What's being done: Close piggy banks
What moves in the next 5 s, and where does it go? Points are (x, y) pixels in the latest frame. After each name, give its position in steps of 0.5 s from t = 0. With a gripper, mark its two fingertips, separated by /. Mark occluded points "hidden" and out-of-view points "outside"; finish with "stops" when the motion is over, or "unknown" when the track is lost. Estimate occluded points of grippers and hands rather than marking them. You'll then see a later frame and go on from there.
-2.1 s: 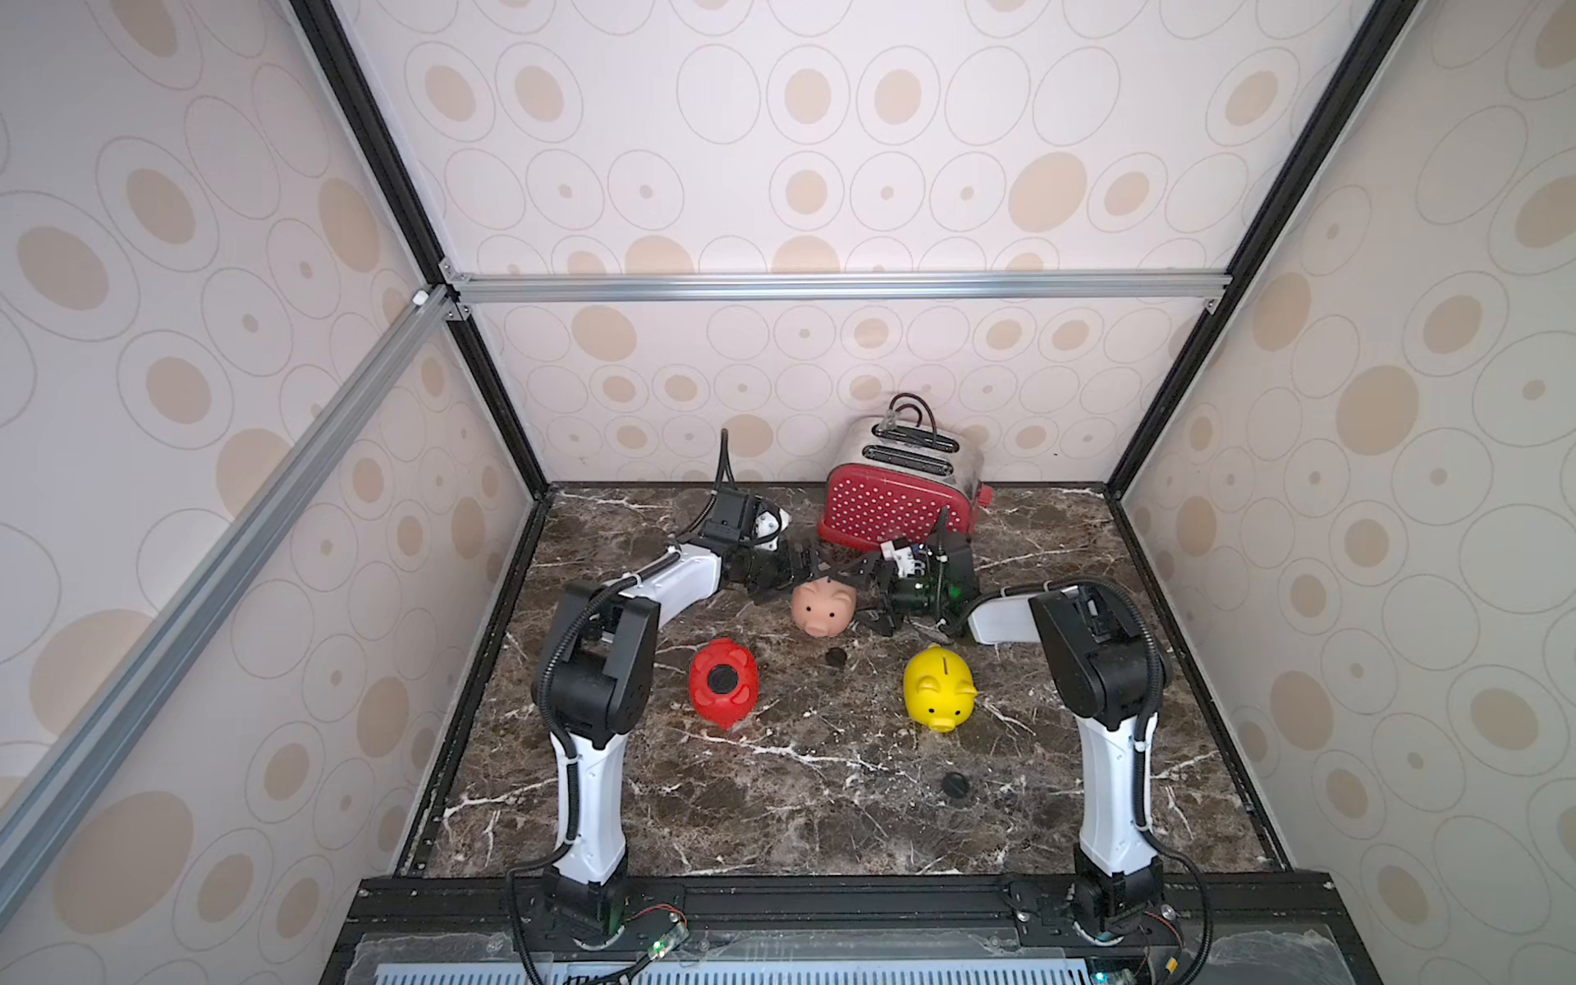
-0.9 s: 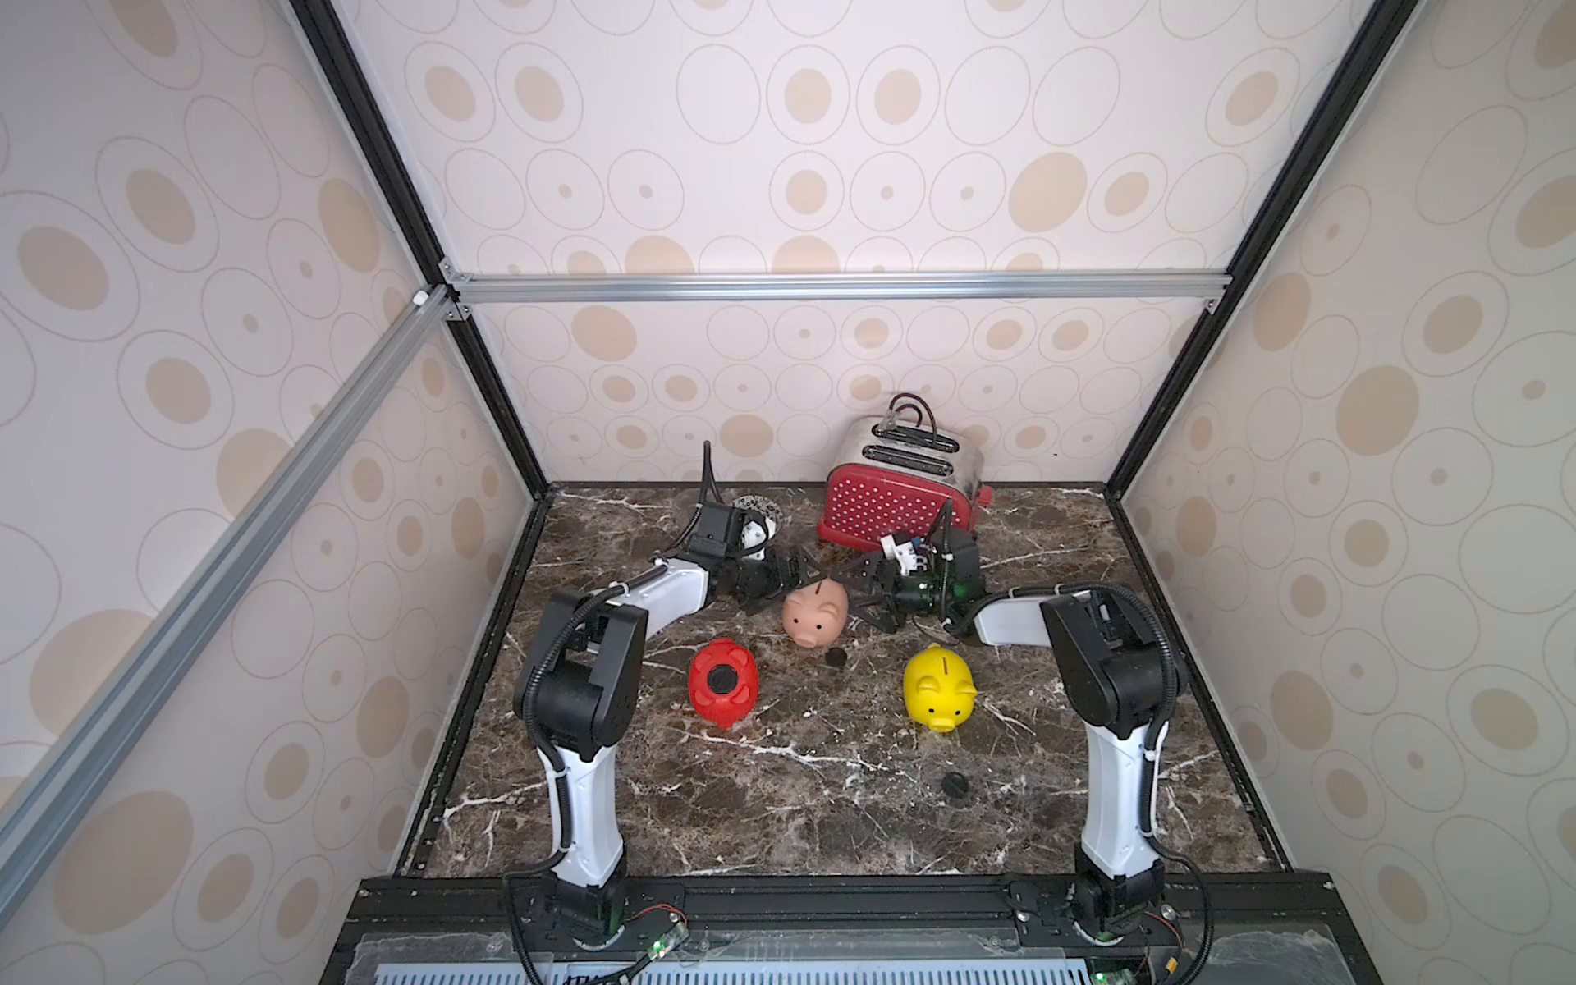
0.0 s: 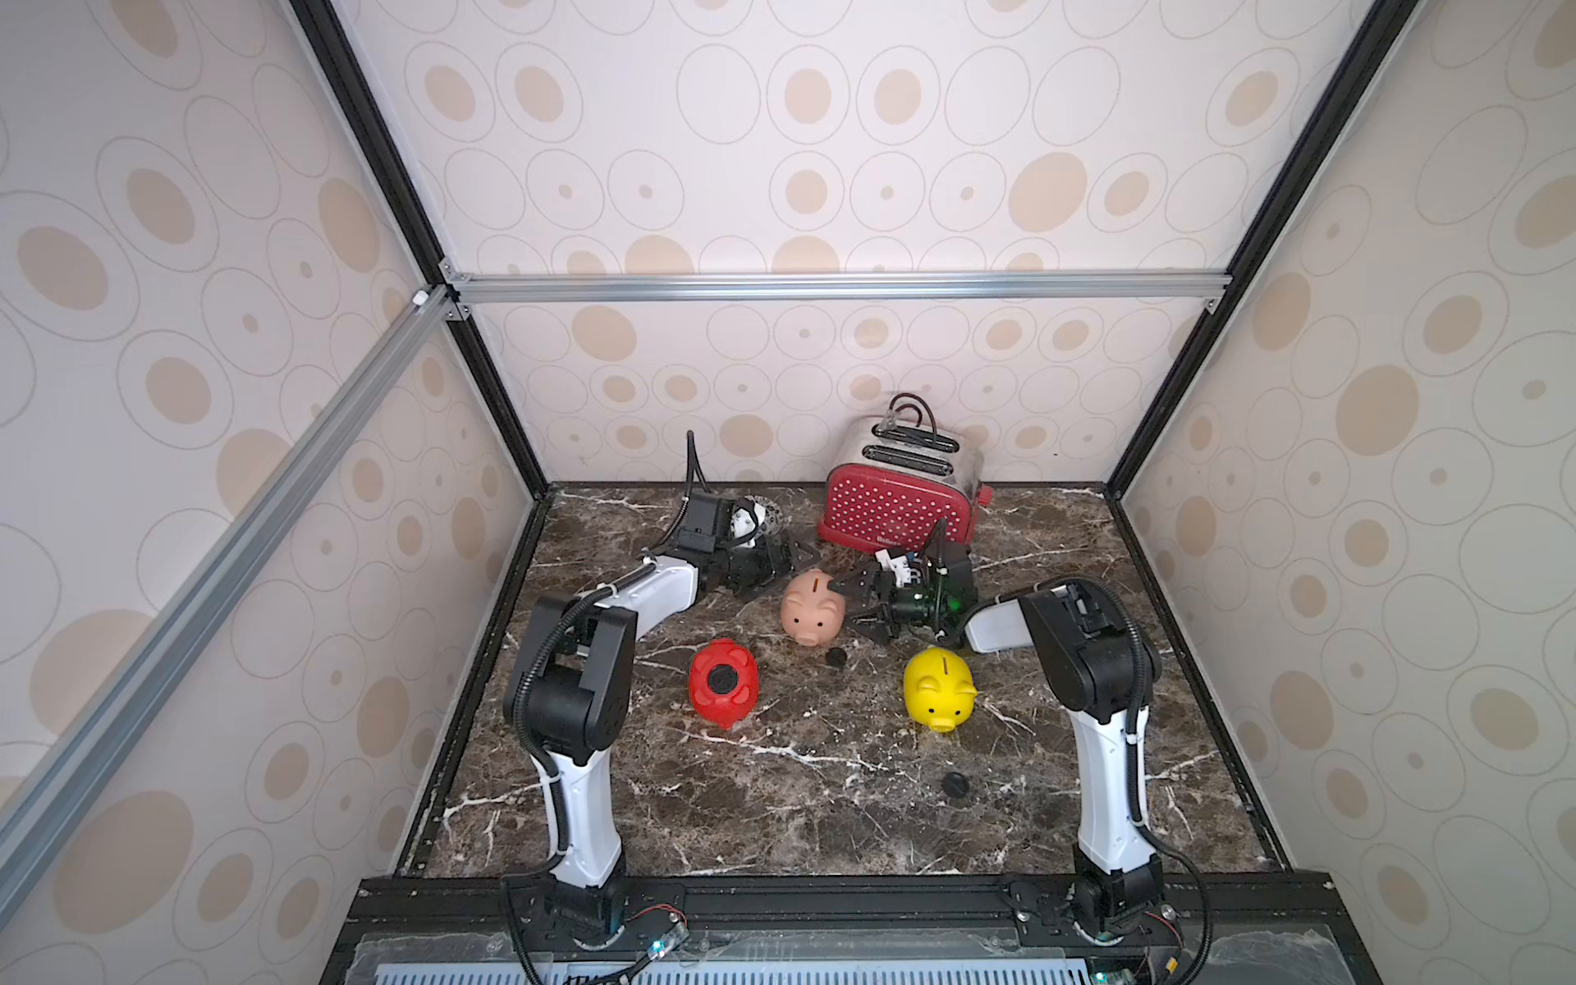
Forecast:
pink piggy bank: (813, 608) (806, 620) (800, 631) (796, 637) (793, 640) (795, 638) (796, 639) (797, 646) (796, 663) (797, 673) (797, 676)
robot's left gripper: (784, 581)/(817, 557) (783, 585)/(817, 560) (783, 586)/(816, 562) (785, 589)/(818, 564) (797, 590)/(826, 562) (793, 581)/(823, 553) (764, 606)/(805, 581) (775, 628)/(817, 603) stops
robot's right gripper: (829, 589)/(841, 621) (820, 582)/(828, 616) (818, 576)/(823, 610) (817, 581)/(825, 616) (808, 581)/(815, 616) (810, 573)/(817, 604) (797, 573)/(811, 600) (781, 576)/(792, 606) (790, 572)/(794, 604) (802, 585)/(806, 616) (804, 603)/(815, 629)

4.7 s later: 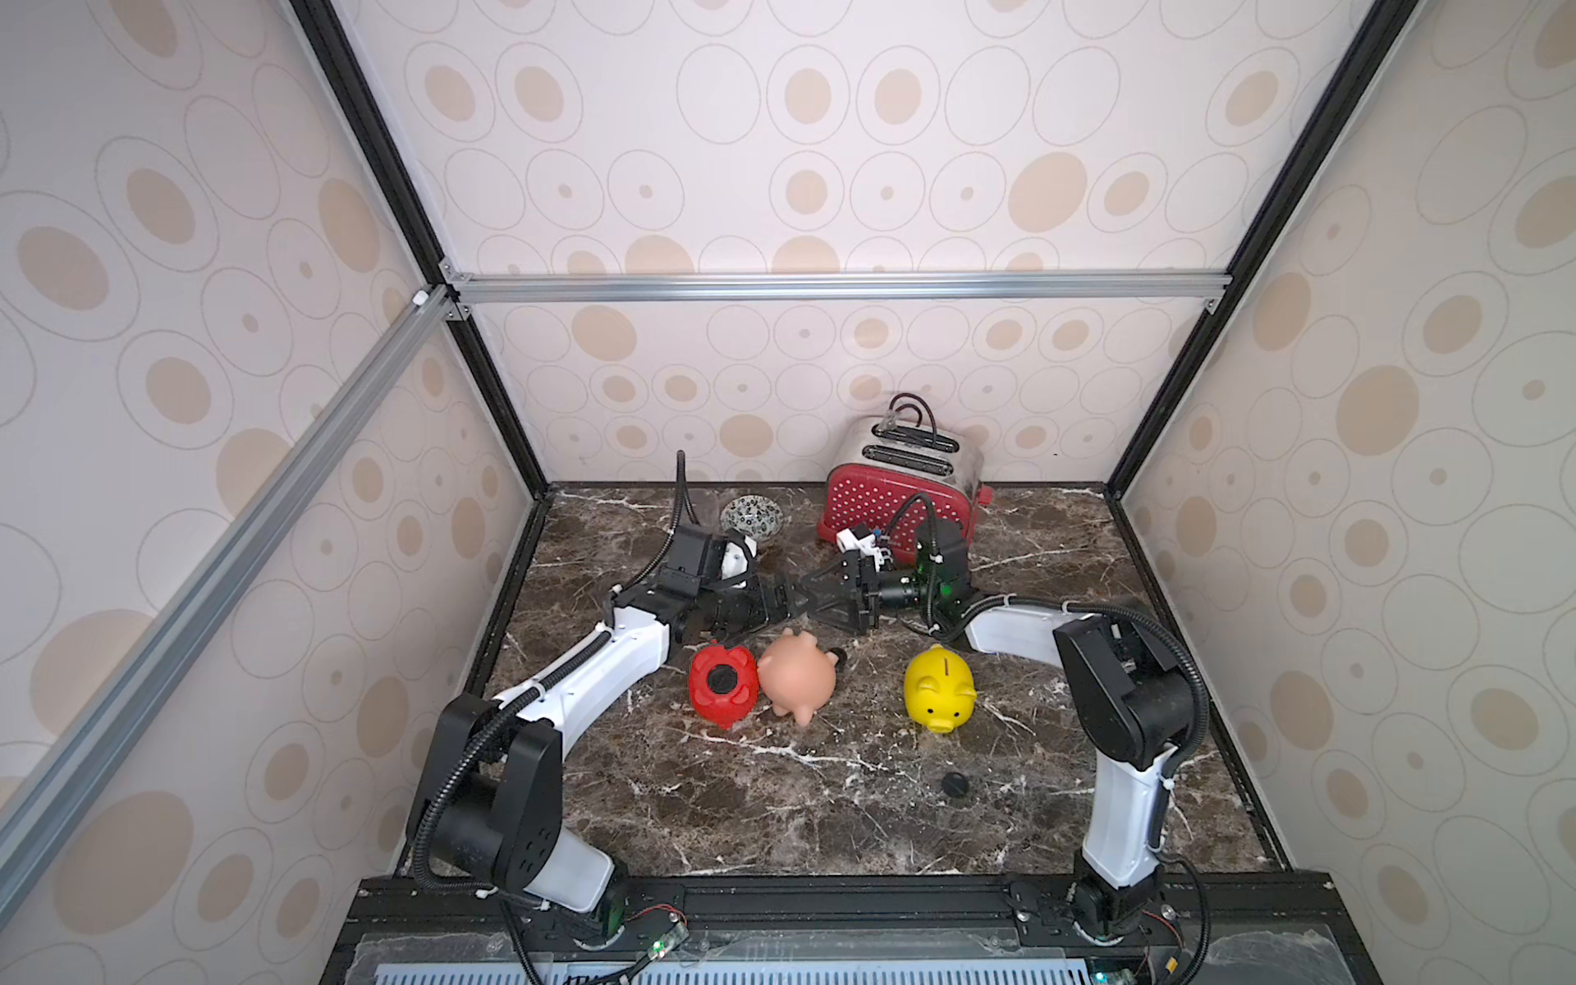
pink piggy bank: (798, 675) (796, 678) (795, 683) (795, 697) (793, 710) stops
robot's left gripper: (772, 623)/(814, 601) (756, 623)/(800, 600) (745, 675)/(788, 653) (746, 702)/(786, 678) (753, 698)/(792, 675) (761, 710)/(803, 687) (751, 705)/(797, 684) (749, 704)/(795, 683) (772, 712)/(808, 691) (776, 700)/(810, 679) (768, 696)/(806, 676)
robot's right gripper: (803, 588)/(808, 616) (806, 606)/(822, 630) (797, 630)/(817, 650) (797, 658)/(817, 677) (794, 671)/(816, 693) (790, 674)/(813, 696) (789, 676)/(812, 697) (788, 676)/(811, 697) (786, 684)/(812, 705) (798, 687)/(824, 713) (809, 677)/(838, 705)

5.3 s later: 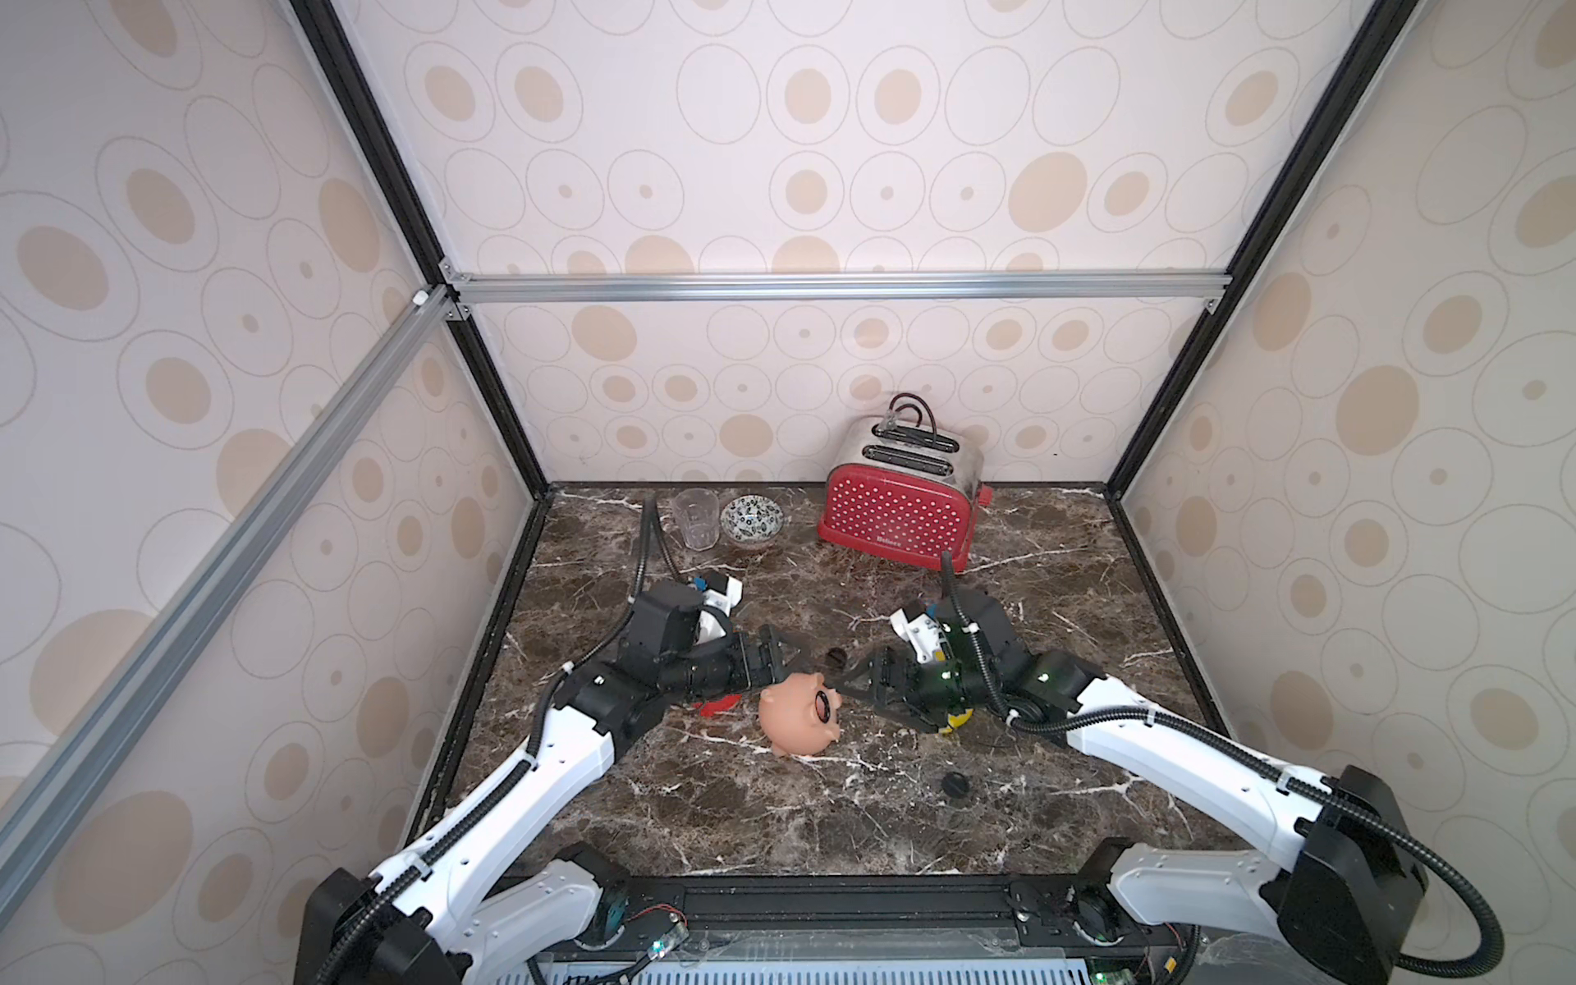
robot's left gripper: (765, 667)/(809, 651) (798, 626)/(846, 616) (807, 632)/(852, 622) (794, 658)/(841, 647) (790, 658)/(837, 646) (783, 660)/(831, 647) (788, 666)/(833, 649) (787, 641)/(821, 627) (755, 663)/(788, 653) (698, 692)/(740, 687) (692, 703)/(736, 699)
robot's right gripper: (840, 689)/(874, 709) (837, 749)/(875, 783) (824, 781)/(850, 804) (812, 760)/(831, 778) (830, 720)/(848, 738) (841, 694)/(859, 712) (840, 643)/(858, 660) (852, 638)/(864, 646) (809, 601)/(842, 606) (799, 644)/(823, 626) (789, 679)/(806, 653)

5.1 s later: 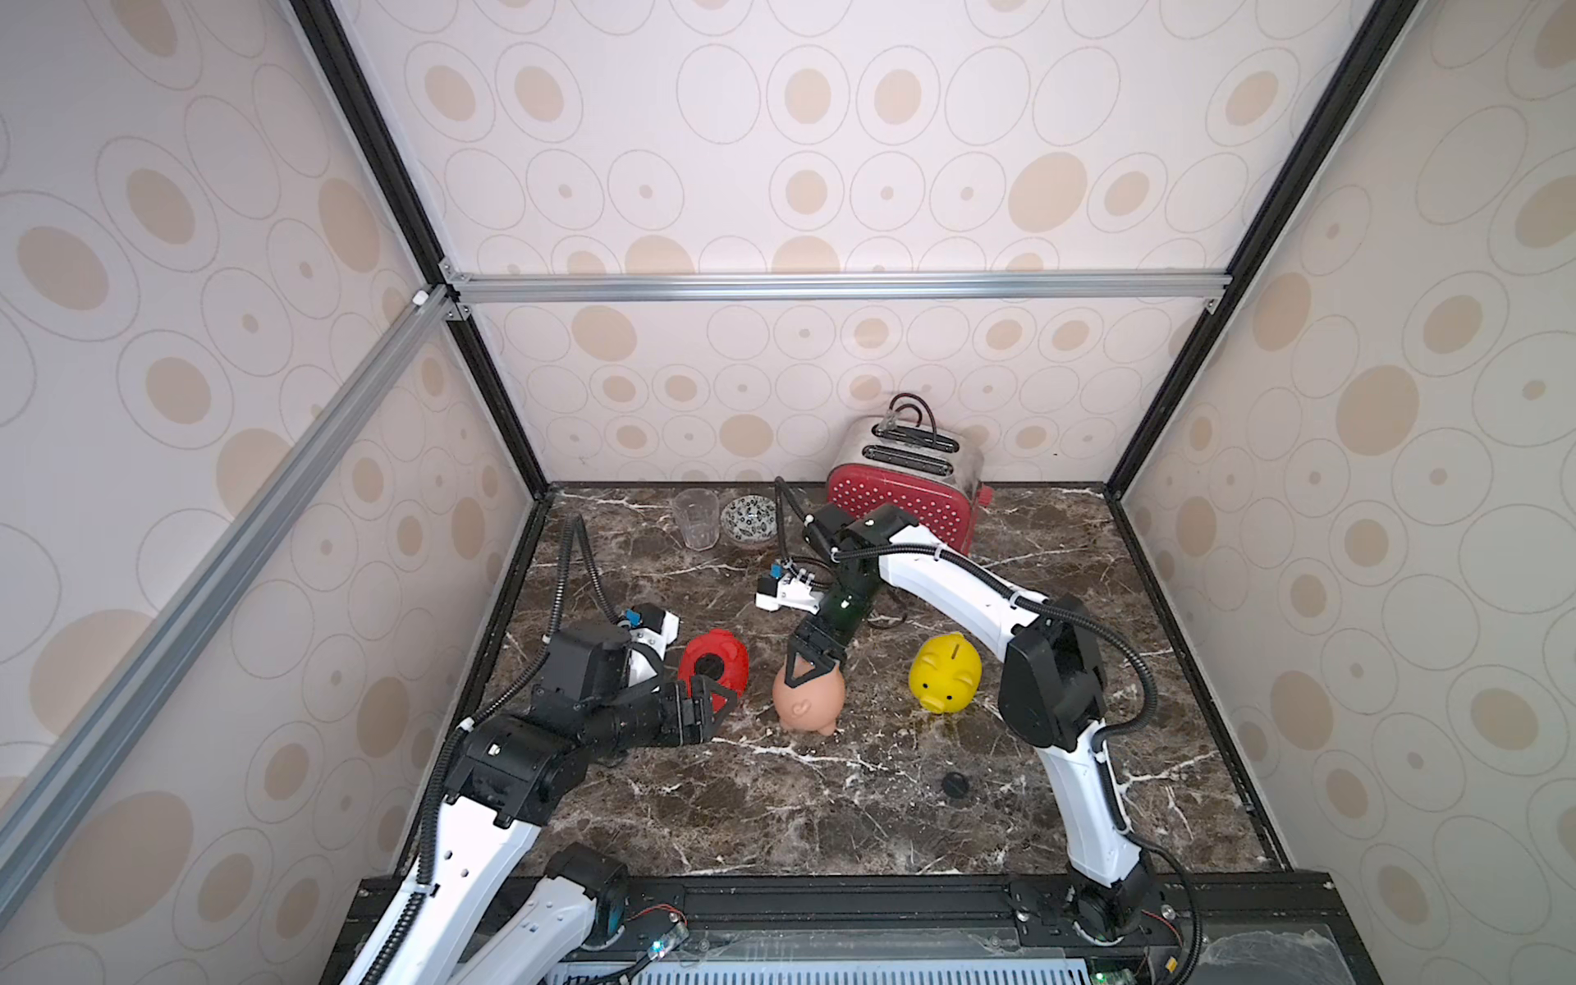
pink piggy bank: (810, 692) (810, 694) (810, 709) (812, 727) stops
robot's left gripper: (692, 703)/(736, 699) (691, 705)/(735, 701) (691, 706)/(735, 702) (691, 707)/(735, 703) (690, 708)/(735, 704) (690, 707)/(735, 704) (690, 707)/(735, 704) (684, 704)/(730, 700) (646, 683)/(699, 682) (638, 677)/(693, 677) (634, 675)/(691, 674)
robot's right gripper: (789, 683)/(806, 657) (794, 701)/(809, 674) (796, 722)/(806, 691) (805, 760)/(811, 719) (818, 777)/(823, 735) (821, 774)/(826, 731) (812, 765)/(817, 718) (844, 660)/(870, 627) (862, 606)/(883, 599) (830, 626)/(841, 623) (832, 648)/(838, 647)

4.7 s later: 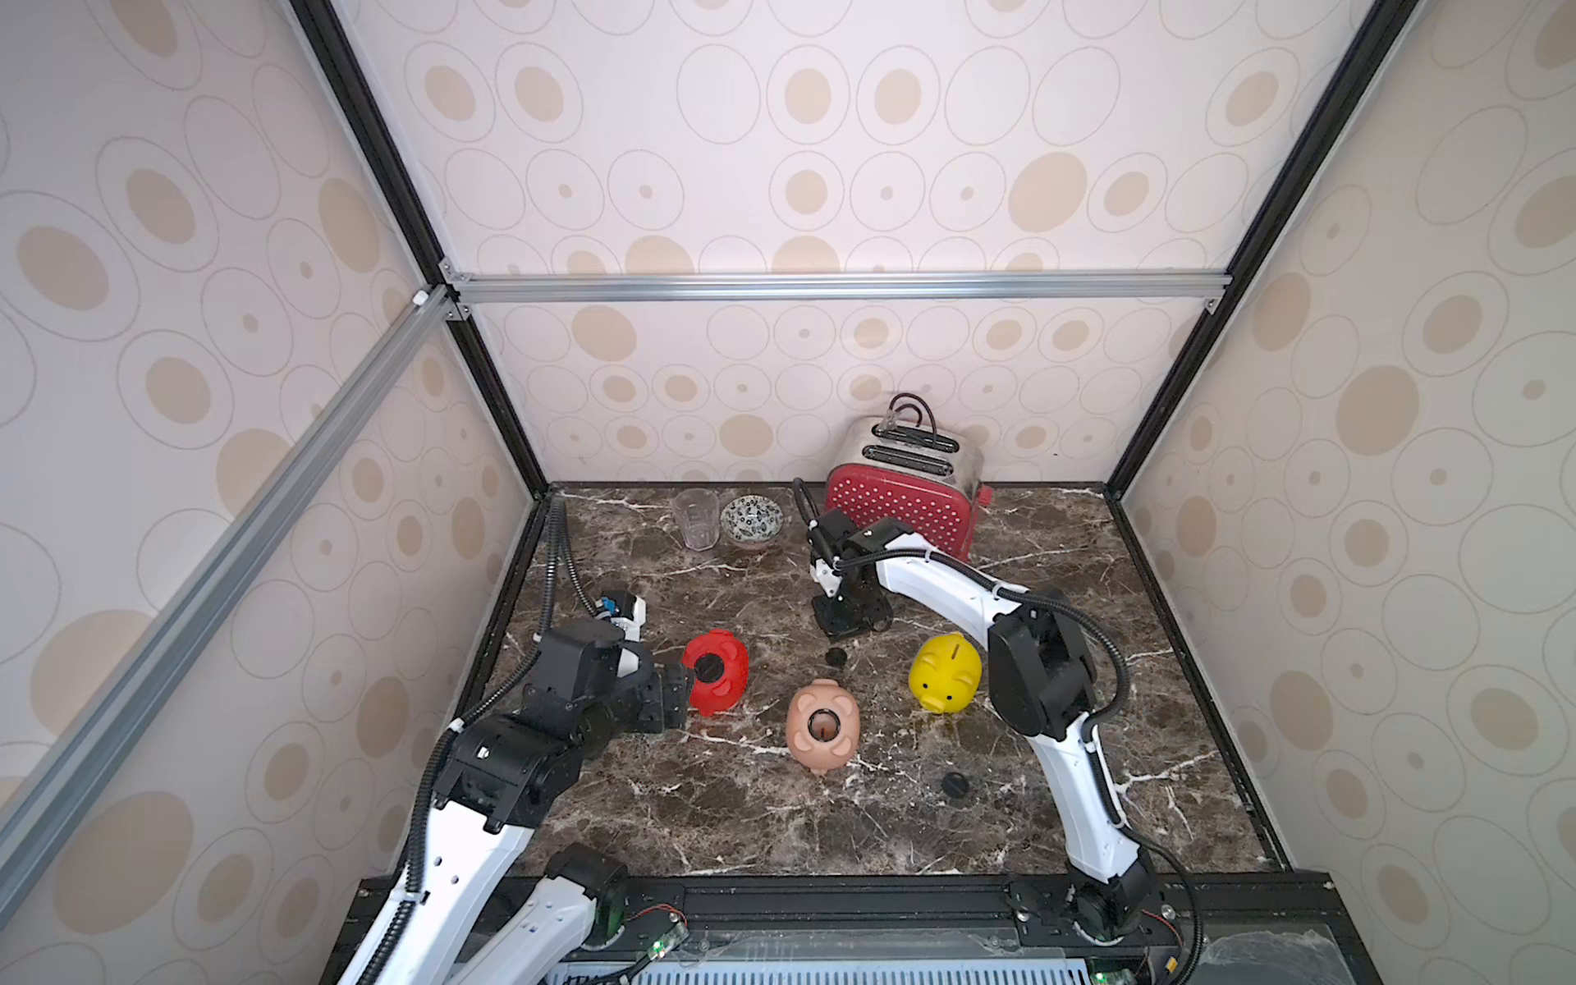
robot's right gripper: (831, 640)/(839, 638) (834, 649)/(838, 648) (829, 653)/(833, 651) (851, 643)/(855, 641) (859, 633)/(866, 630) (858, 625)/(867, 622) (857, 624)/(868, 624) (857, 627)/(865, 629) (851, 633)/(859, 635) stops

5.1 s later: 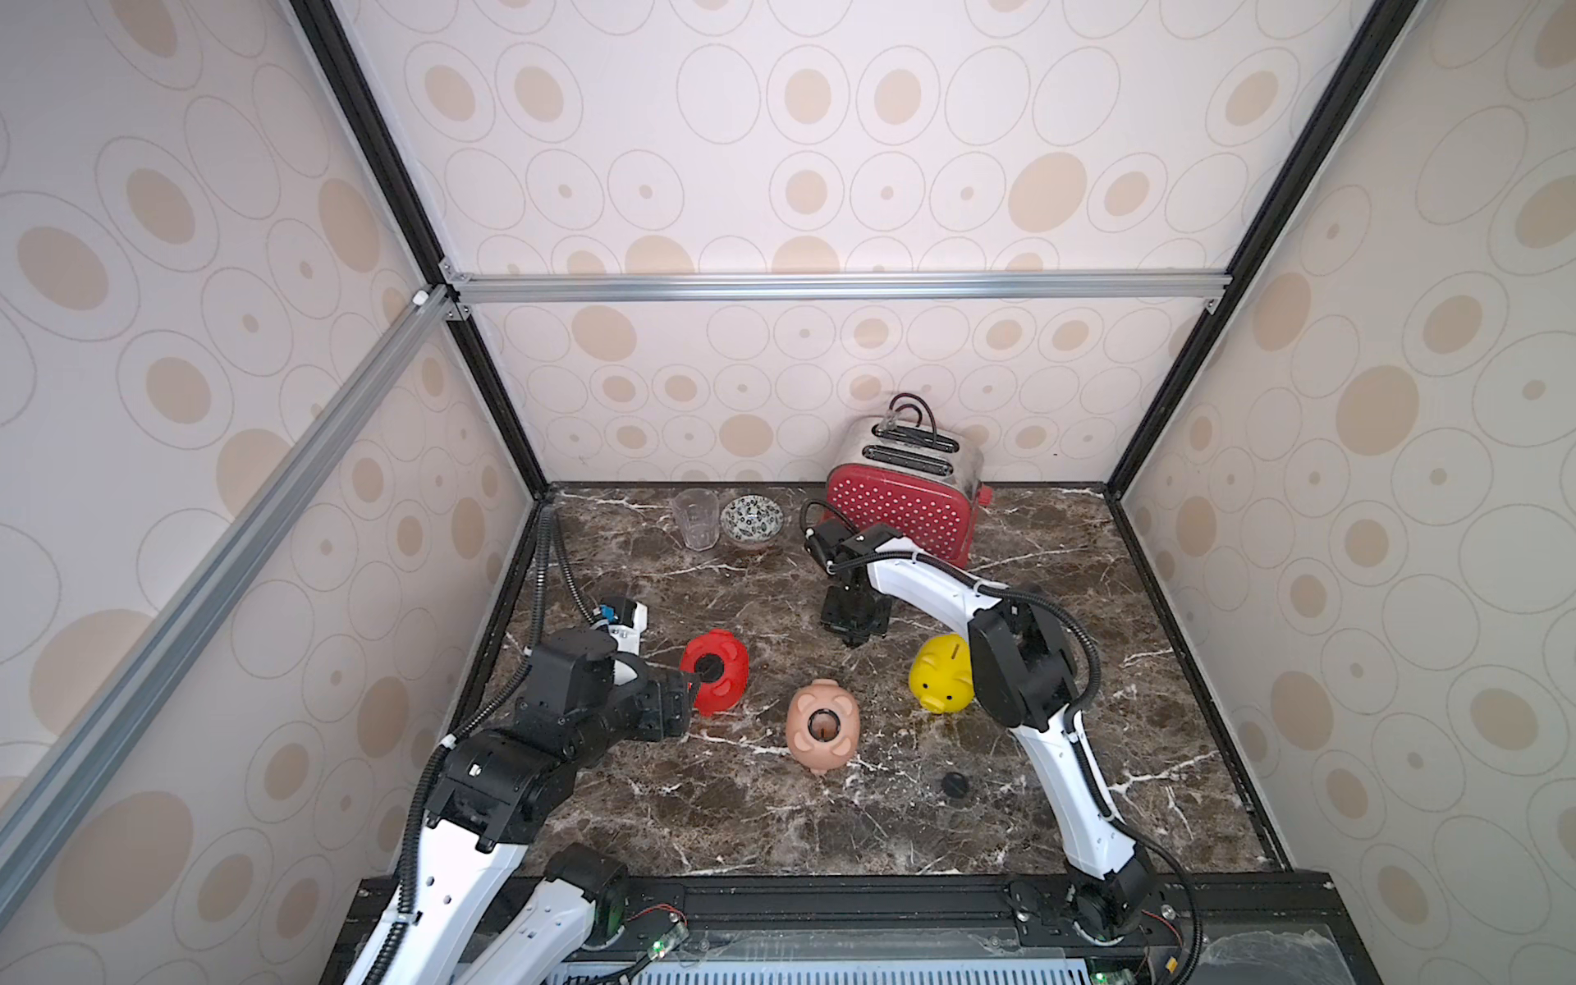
black round plug: (855, 638) (855, 638) (852, 638) (859, 611) (867, 629) (858, 680) (832, 719) stops
robot's left gripper: (642, 679)/(698, 680) (641, 679)/(698, 680) (640, 679)/(697, 680) (639, 679)/(696, 680) (648, 677)/(703, 679) (713, 711)/(753, 703) (725, 718)/(761, 706) stops
robot's right gripper: (848, 639)/(853, 640) (851, 640)/(851, 640) (851, 638)/(851, 638) (855, 606)/(855, 606) (880, 619)/(880, 619) (855, 682)/(855, 682) (830, 714)/(830, 714) stops

